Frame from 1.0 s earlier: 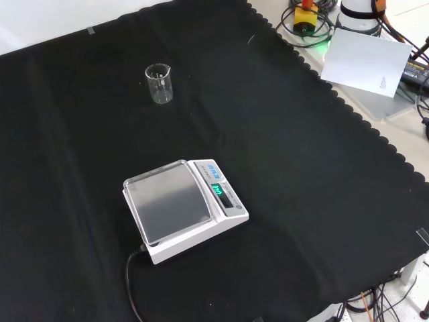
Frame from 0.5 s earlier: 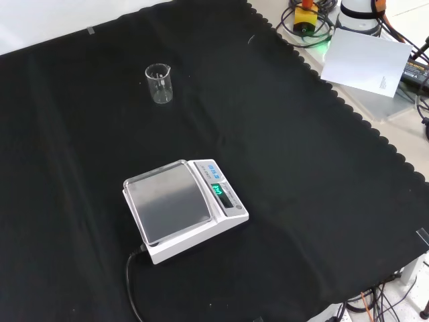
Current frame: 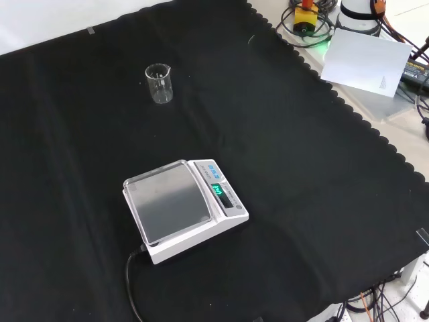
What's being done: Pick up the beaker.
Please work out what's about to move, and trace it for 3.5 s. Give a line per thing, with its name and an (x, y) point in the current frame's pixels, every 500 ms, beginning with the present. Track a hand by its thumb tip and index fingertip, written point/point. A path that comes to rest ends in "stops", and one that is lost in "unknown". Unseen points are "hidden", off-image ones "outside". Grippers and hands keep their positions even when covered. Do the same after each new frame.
white robot hand: outside (215, 9)/(159, 0) (203, 35)/(149, 14) (198, 55)/(146, 36) (192, 69)/(142, 51) (175, 79)/(126, 62) (169, 81)/(126, 70) (166, 82)/(129, 77)

